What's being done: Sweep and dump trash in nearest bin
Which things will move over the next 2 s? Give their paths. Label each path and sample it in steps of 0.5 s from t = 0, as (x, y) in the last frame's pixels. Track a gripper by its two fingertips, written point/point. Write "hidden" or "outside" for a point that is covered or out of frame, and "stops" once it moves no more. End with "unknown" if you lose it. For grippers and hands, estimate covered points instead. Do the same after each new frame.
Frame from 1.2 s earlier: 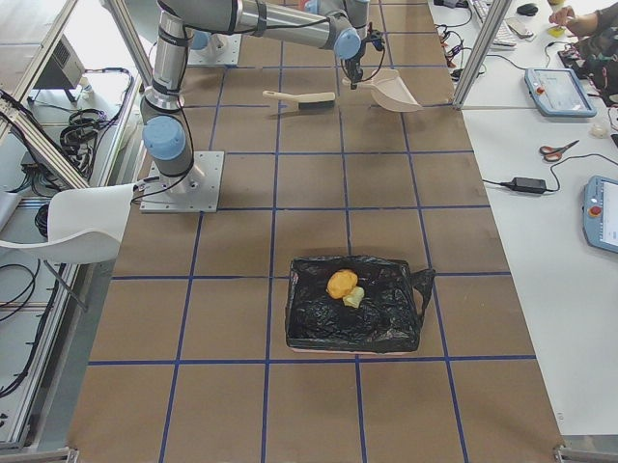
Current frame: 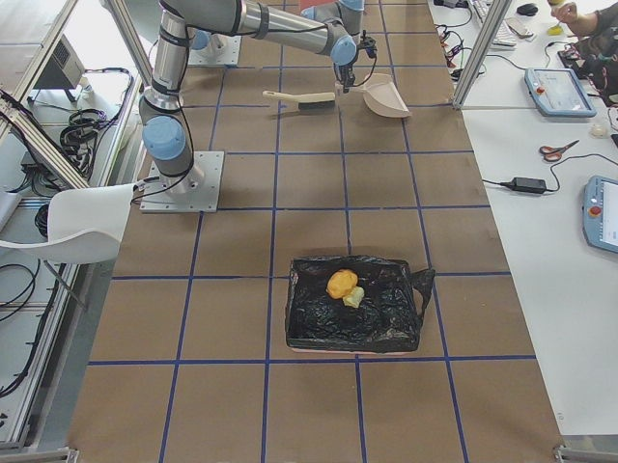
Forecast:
robot's right gripper: (343, 88)/(345, 93) (348, 83)/(352, 96) (354, 82)/(359, 97) (343, 66)/(348, 83) (331, 56)/(334, 75)

